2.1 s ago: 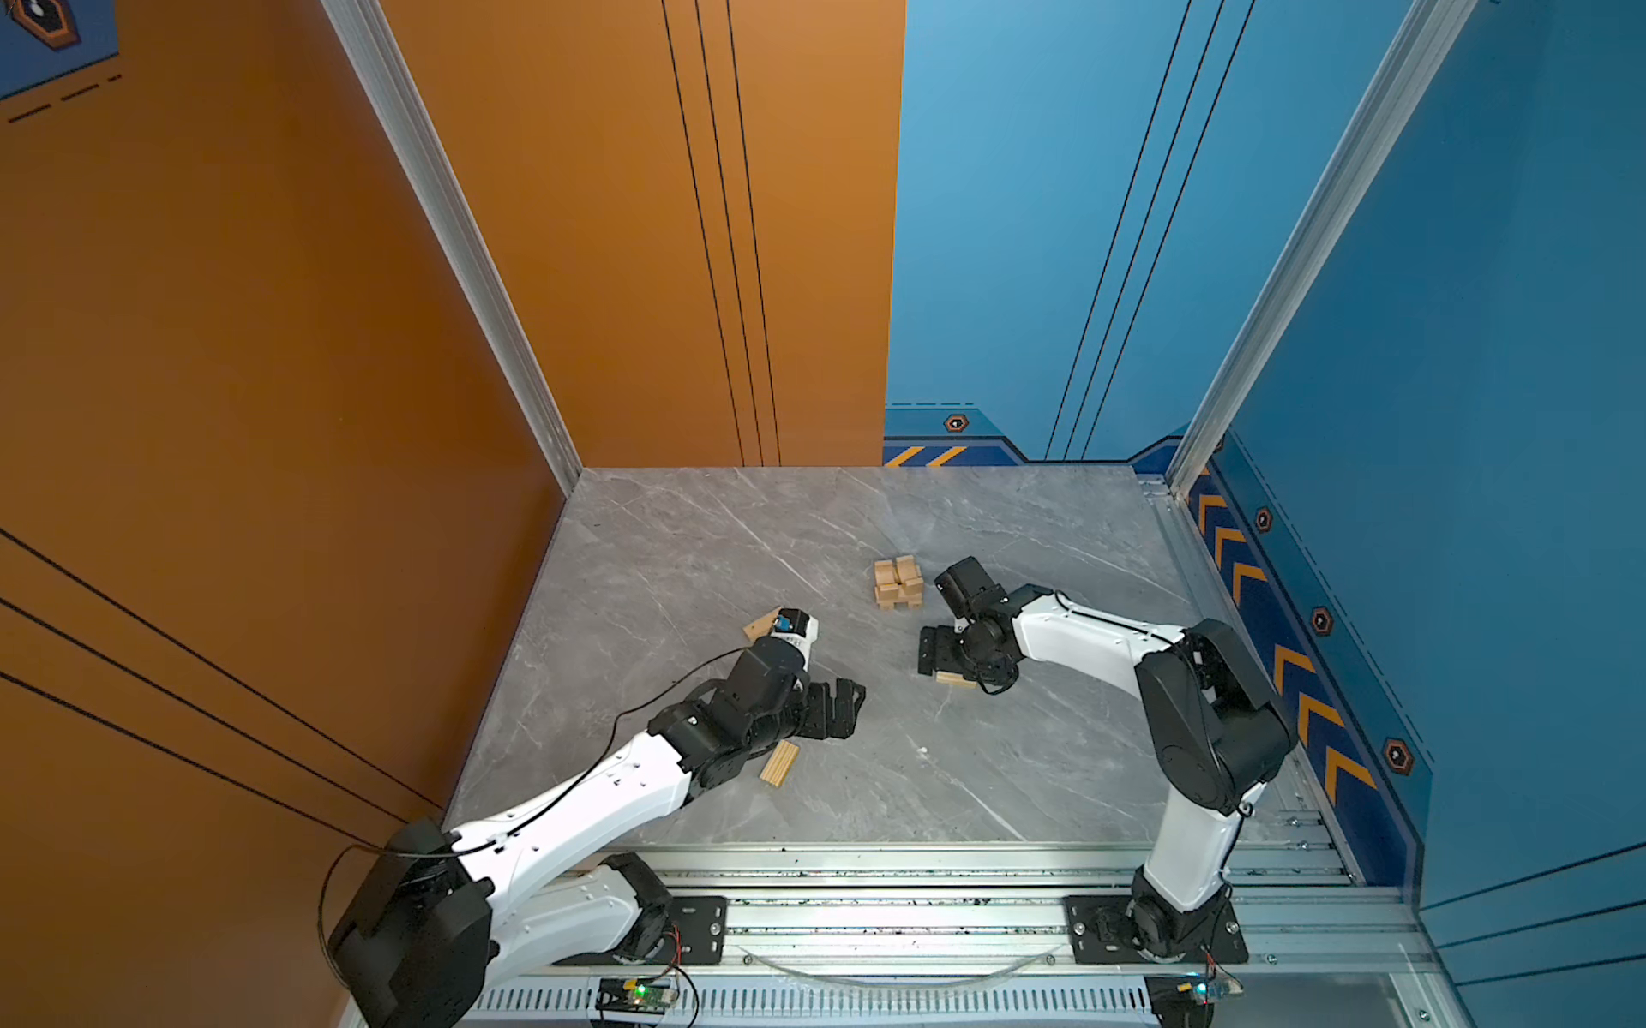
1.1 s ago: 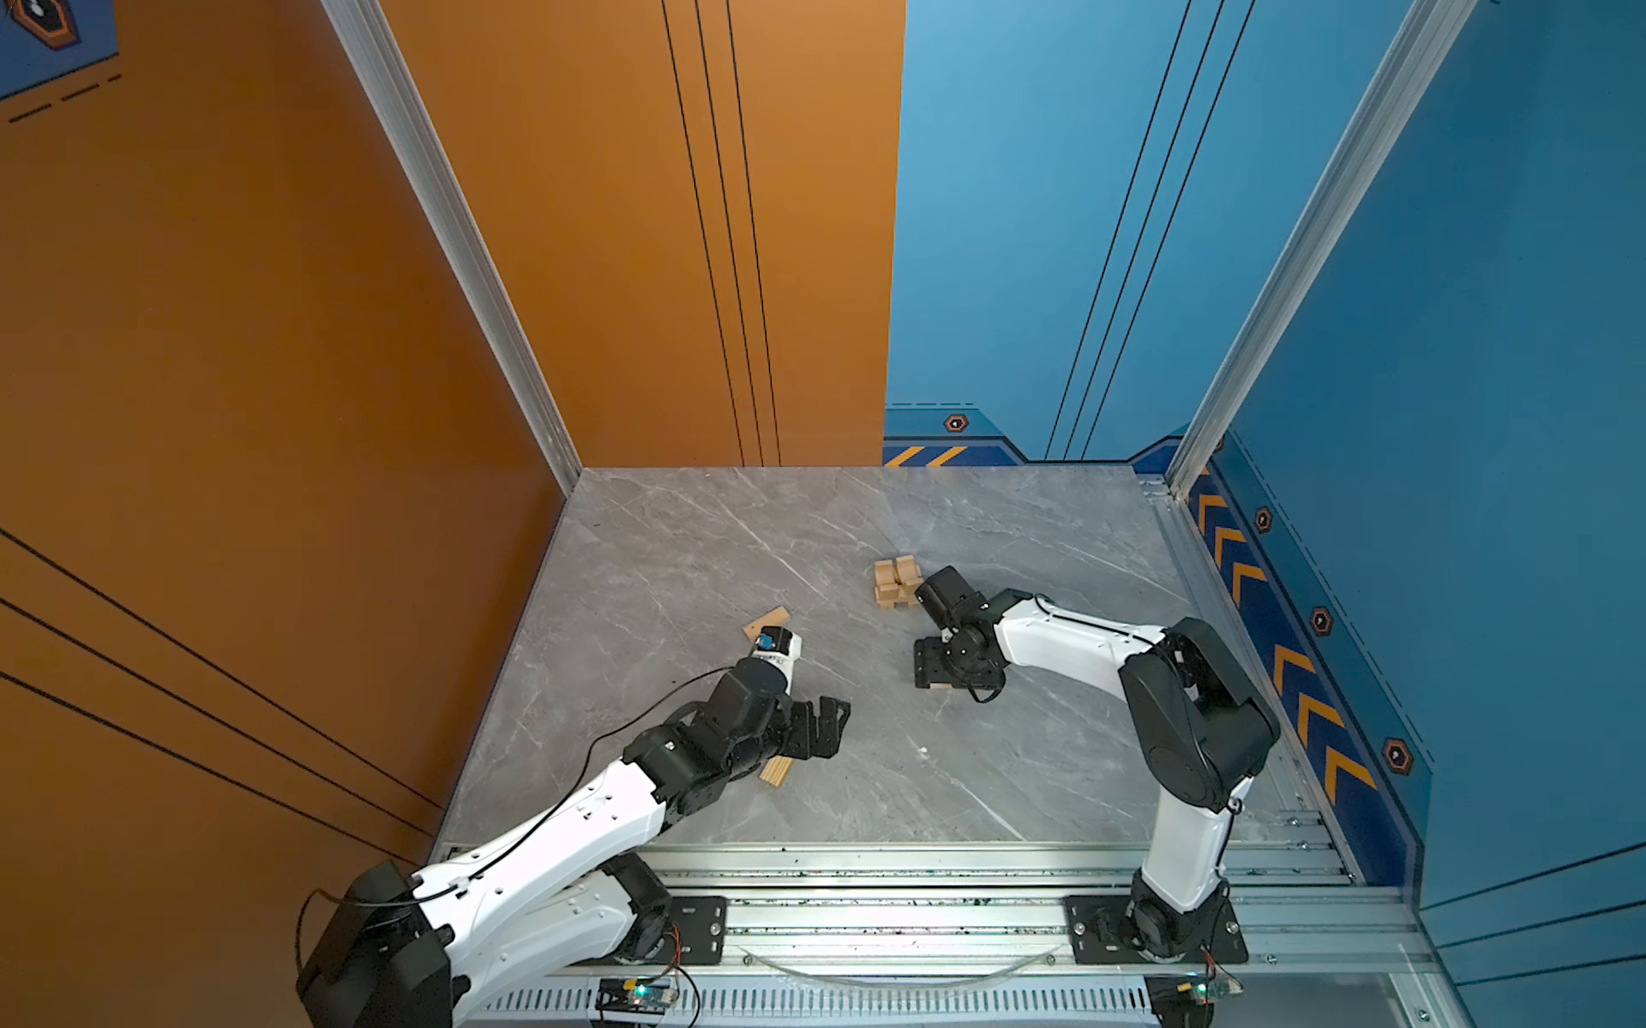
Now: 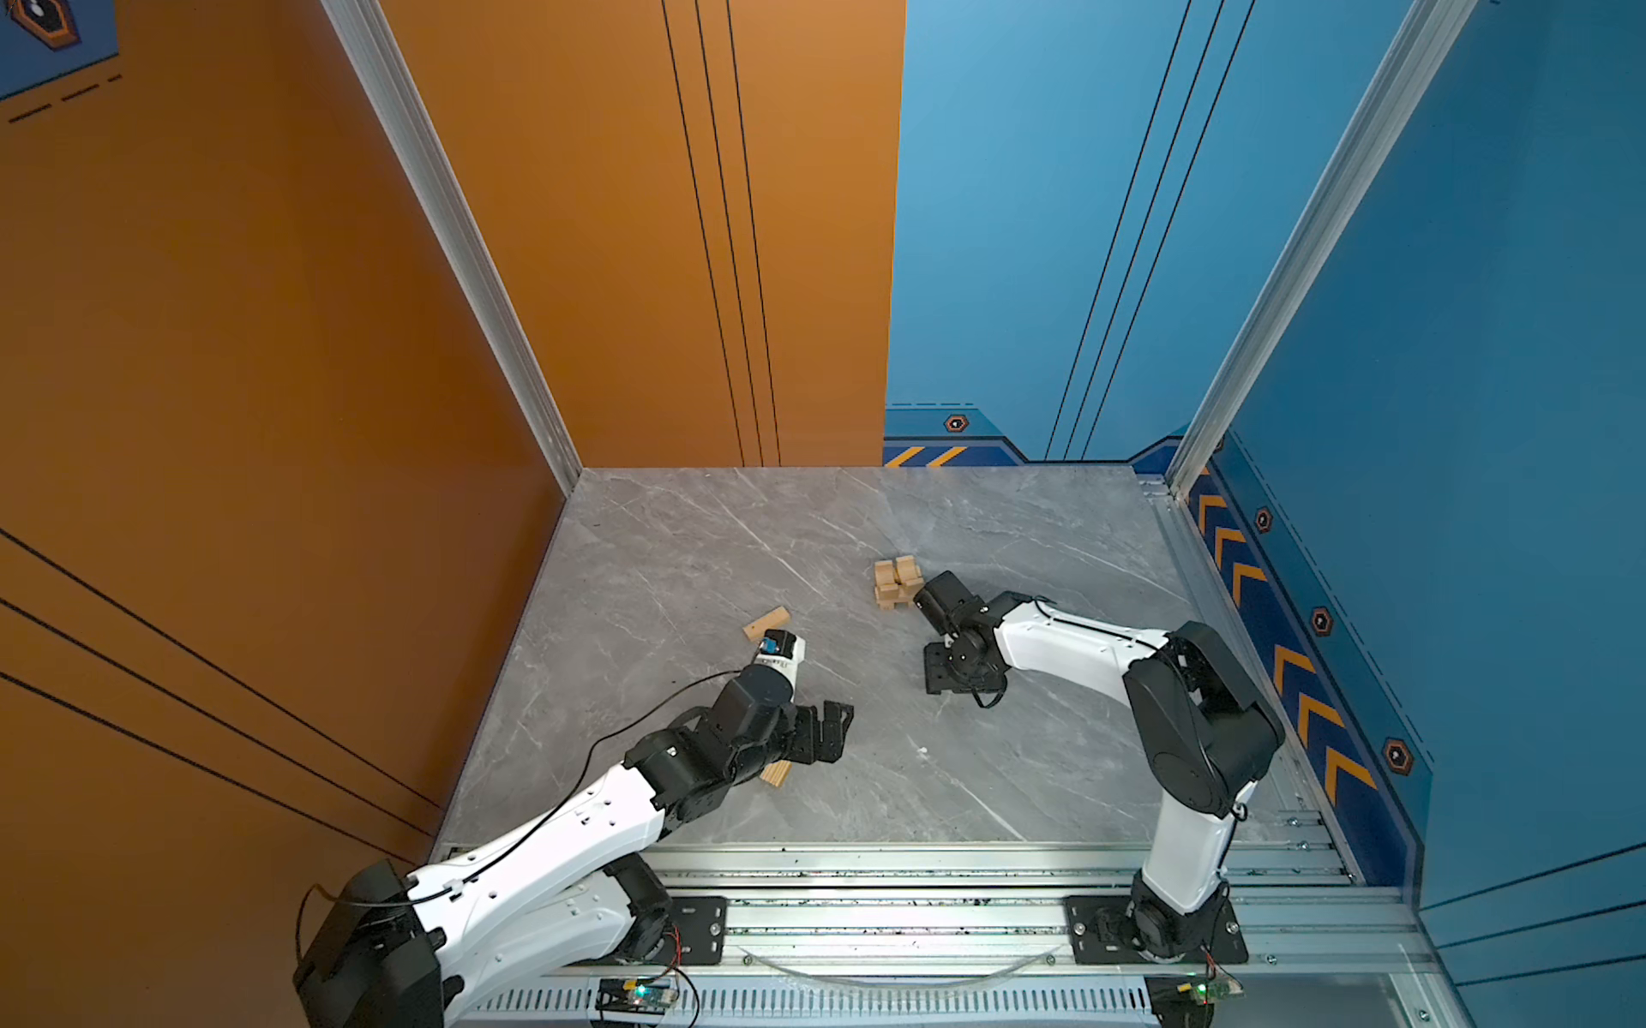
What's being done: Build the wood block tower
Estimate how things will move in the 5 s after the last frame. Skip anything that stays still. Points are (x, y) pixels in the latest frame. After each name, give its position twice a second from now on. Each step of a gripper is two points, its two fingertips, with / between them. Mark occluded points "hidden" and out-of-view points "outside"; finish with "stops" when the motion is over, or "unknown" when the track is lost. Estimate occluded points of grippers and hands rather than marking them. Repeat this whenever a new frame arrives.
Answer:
robot's left gripper: (792, 703)/(852, 713) (791, 704)/(851, 714) (792, 701)/(853, 712) (792, 702)/(852, 712) (788, 698)/(849, 708) (783, 692)/(843, 700) (775, 693)/(836, 699) (761, 694)/(822, 698) (729, 699)/(792, 694) (695, 702)/(756, 684) (691, 707)/(751, 687)
robot's right gripper: (934, 682)/(973, 681) (930, 681)/(973, 679) (934, 679)/(974, 678) (935, 679)/(972, 678) (940, 673)/(977, 673) (937, 673)/(973, 672) (932, 672)/(968, 671) (925, 671)/(969, 670) (898, 651)/(946, 646) (793, 632)/(842, 615) (771, 644)/(822, 623)

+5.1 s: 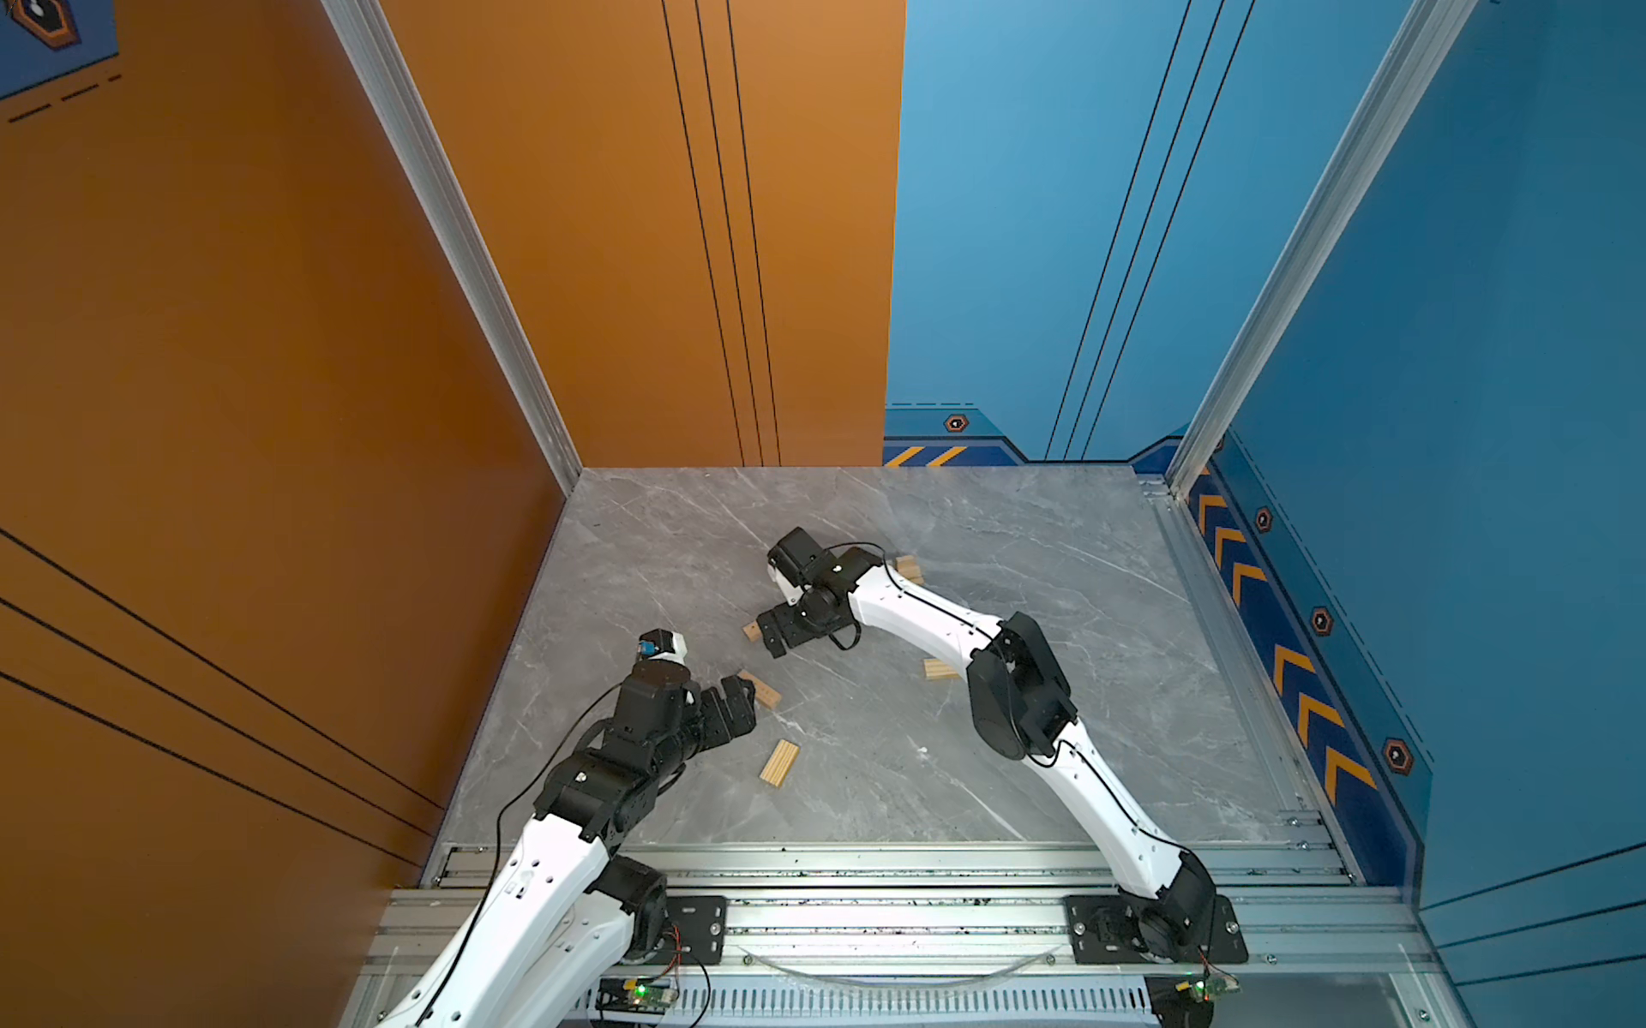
robot's left gripper: (691, 708)/(751, 687) (690, 710)/(750, 689) (689, 709)/(749, 687) (688, 708)/(748, 687) (687, 708)/(746, 687) (686, 714)/(745, 692) (695, 725)/(753, 703) (729, 736)/(791, 729) stops
robot's right gripper: (767, 645)/(818, 622) (750, 641)/(800, 617) (743, 637)/(790, 613) (744, 635)/(790, 611) (745, 636)/(790, 612) (754, 634)/(792, 613) (806, 651)/(846, 634) (845, 686)/(891, 671) (854, 700)/(908, 686) (828, 723)/(882, 707) (794, 709)/(848, 695)

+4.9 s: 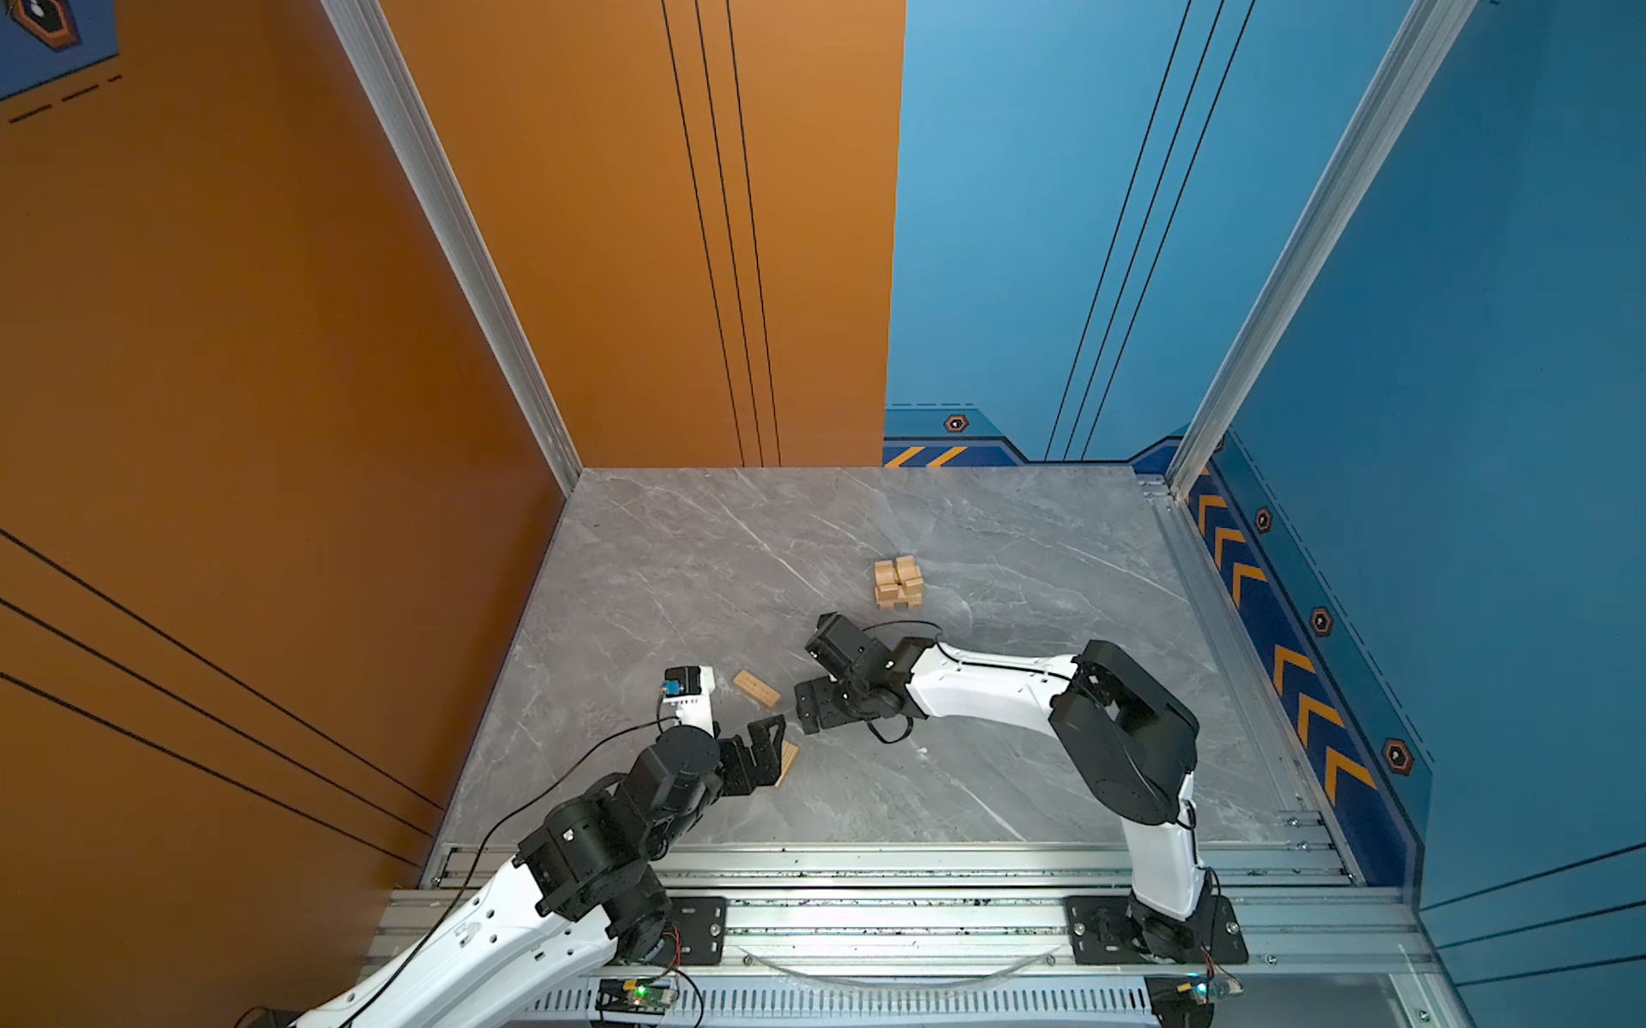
robot's left gripper: (721, 727)/(784, 722) (716, 734)/(781, 729) (716, 734)/(781, 729) (747, 732)/(811, 734) (807, 745)/(869, 766) (803, 737)/(863, 759) (781, 742)/(841, 762) (768, 737)/(828, 753) (759, 724)/(822, 736) (748, 701)/(809, 702) (776, 654)/(836, 656)
robot's right gripper: (801, 713)/(855, 700) (793, 683)/(846, 672) (826, 670)/(878, 655) (878, 663)/(921, 651) (884, 675)/(918, 665) (884, 687)/(911, 677) (886, 695)/(907, 685) (884, 688)/(901, 681) (888, 684)/(902, 679) (899, 645)/(914, 641) (903, 575)/(918, 573)

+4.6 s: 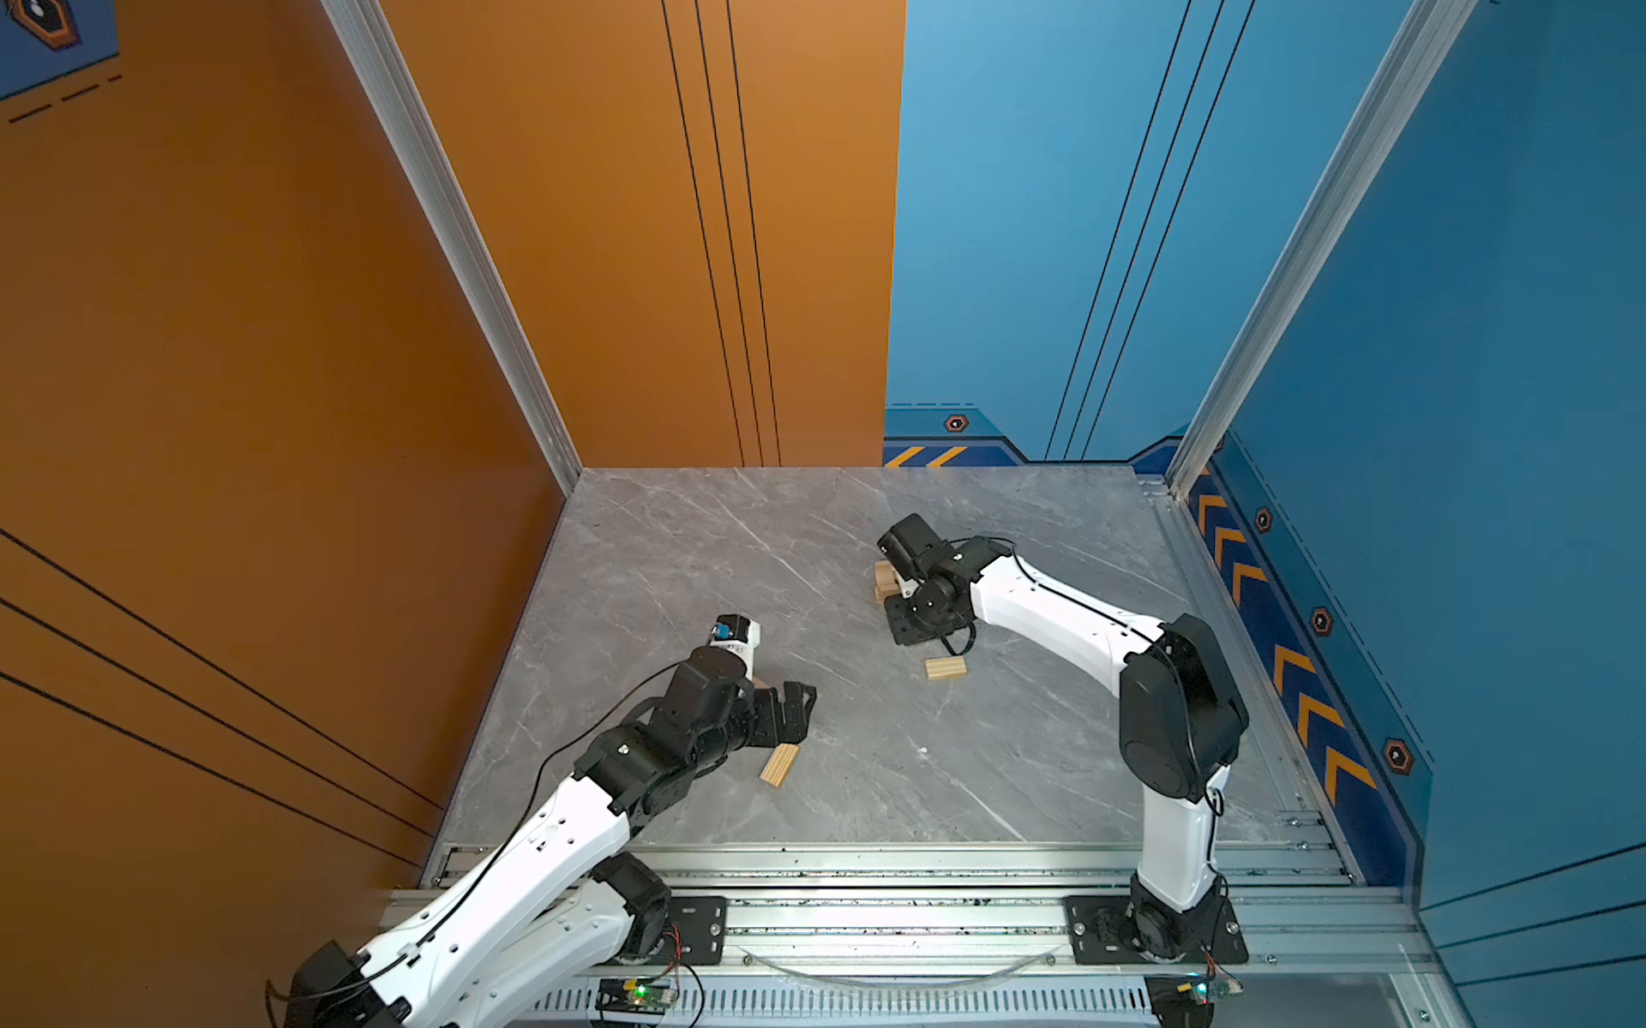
robot's left gripper: (752, 692)/(814, 694) (780, 650)/(839, 652) (786, 642)/(844, 643) (787, 640)/(844, 640) (790, 638)/(847, 639) (790, 638)/(847, 639) (790, 637)/(847, 638) (785, 634)/(842, 634) (785, 640)/(843, 642) (784, 651)/(844, 656) (778, 653)/(840, 657)
robot's right gripper: (903, 631)/(918, 627) (902, 575)/(917, 572) (909, 573)/(923, 570) (907, 575)/(921, 572) (907, 575)/(921, 573) (904, 579)/(926, 575) (897, 572)/(928, 568) (910, 557)/(940, 556) (950, 564)/(977, 568) (933, 577)/(958, 582) (930, 577)/(954, 582)

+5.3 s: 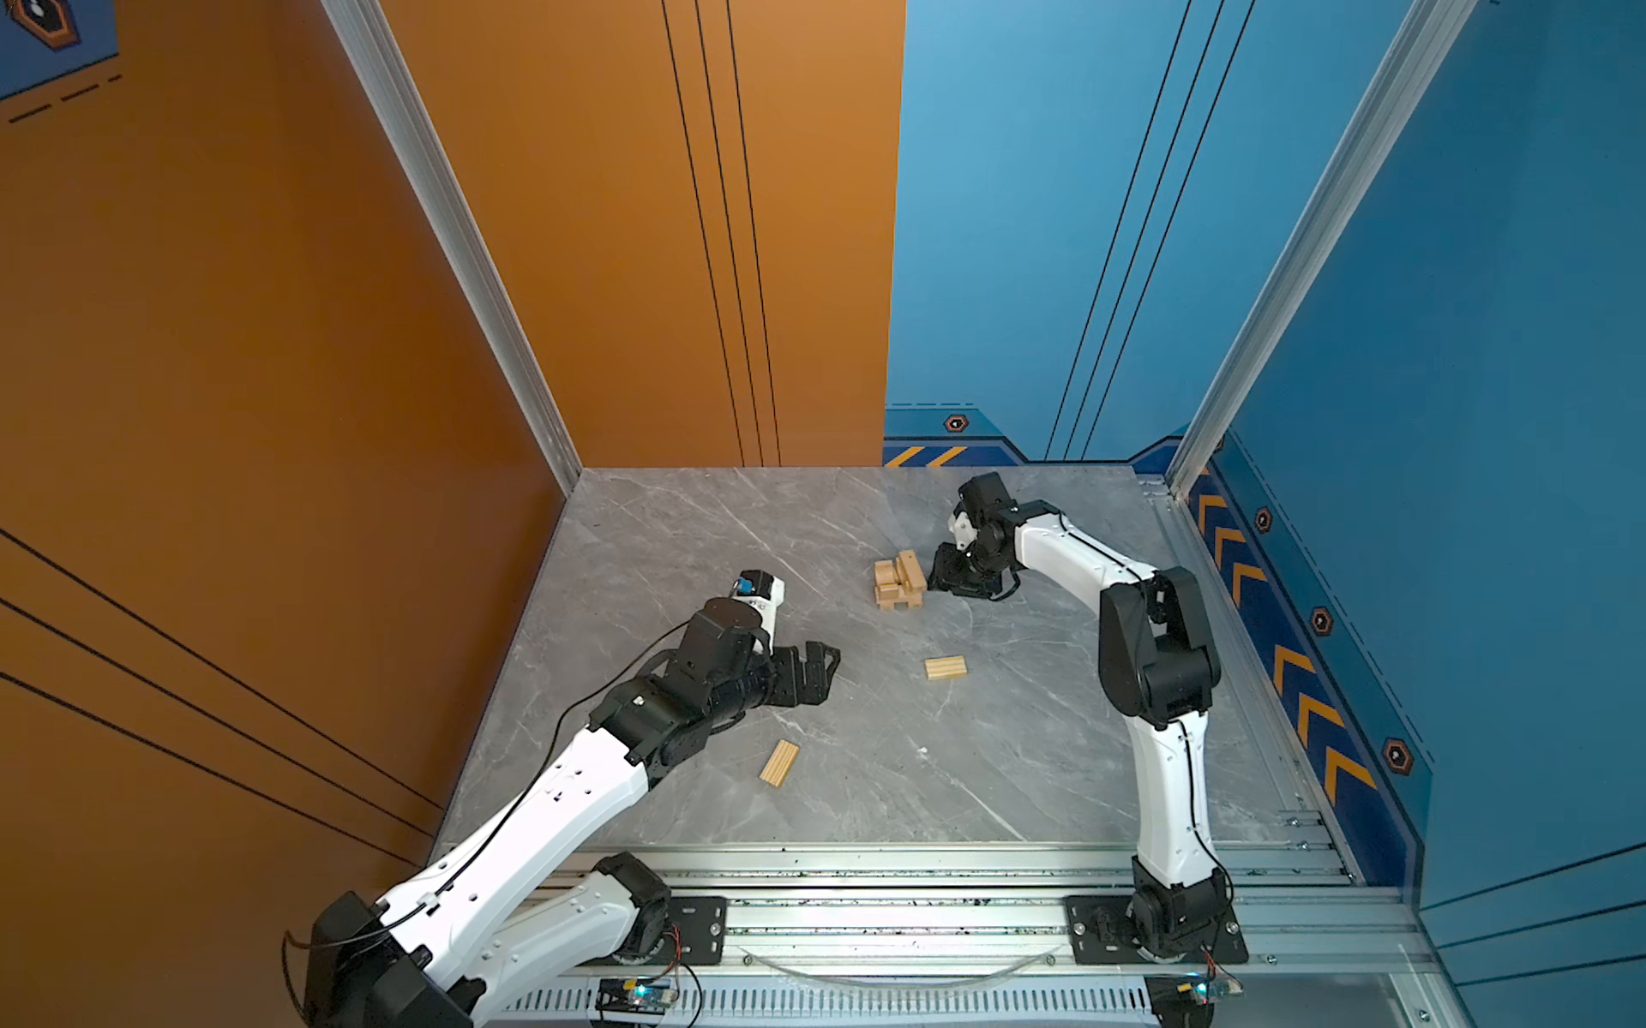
robot's left gripper: (777, 653)/(839, 657) (776, 652)/(837, 656) (770, 654)/(832, 657) (765, 655)/(827, 657) (764, 660)/(825, 661) (744, 707)/(803, 697) (746, 732)/(798, 715) (745, 719)/(791, 699) (737, 707)/(781, 684) (747, 700)/(784, 683) (756, 693)/(778, 684)
robot's right gripper: (929, 586)/(953, 591) (925, 589)/(950, 594) (924, 589)/(949, 594) (925, 592)/(950, 598) (943, 589)/(978, 597) (936, 619)/(995, 617) (952, 670)/(1015, 661) (959, 662)/(1021, 657) (965, 661)/(1026, 659) stops

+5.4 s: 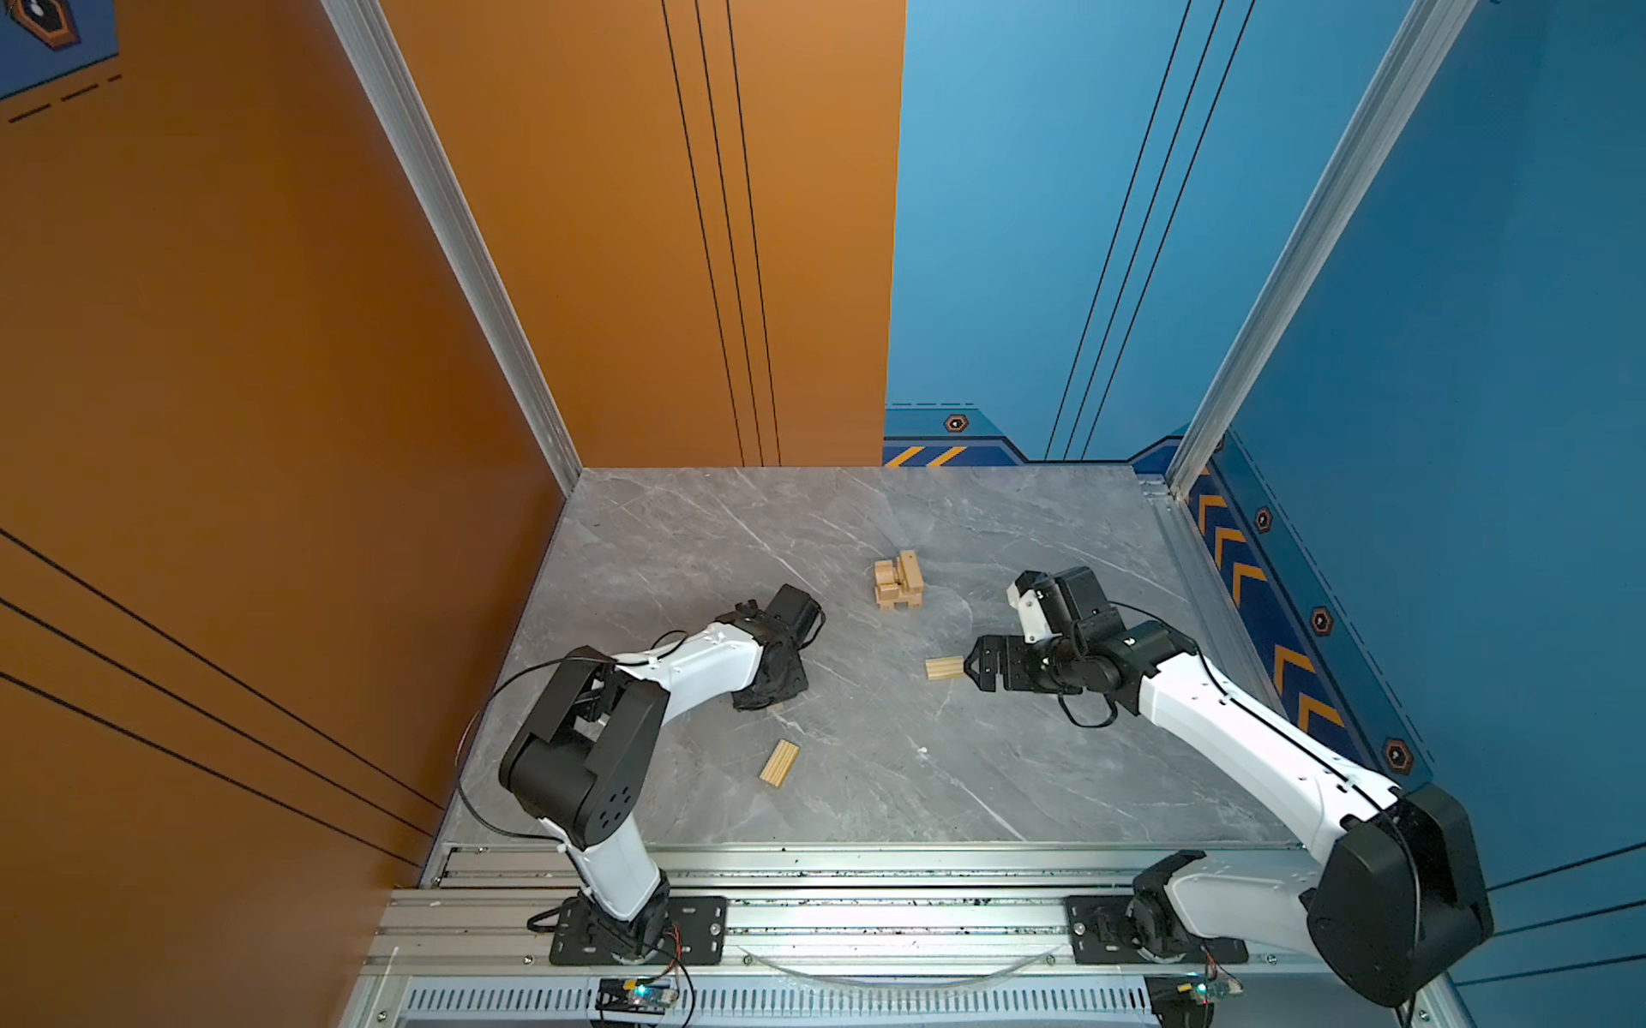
robot's left gripper: (764, 692)/(780, 687) (784, 663)/(800, 659) (802, 623)/(818, 619) (810, 616)/(827, 612) (817, 610)/(834, 607) (856, 592)/(873, 589) (877, 586)/(893, 584) stops
robot's right gripper: (966, 668)/(1025, 671) (967, 666)/(1026, 670) (967, 662)/(1027, 666) (950, 655)/(1009, 657) (947, 650)/(1009, 650) (959, 642)/(1022, 643) (971, 634)/(1034, 639) stops

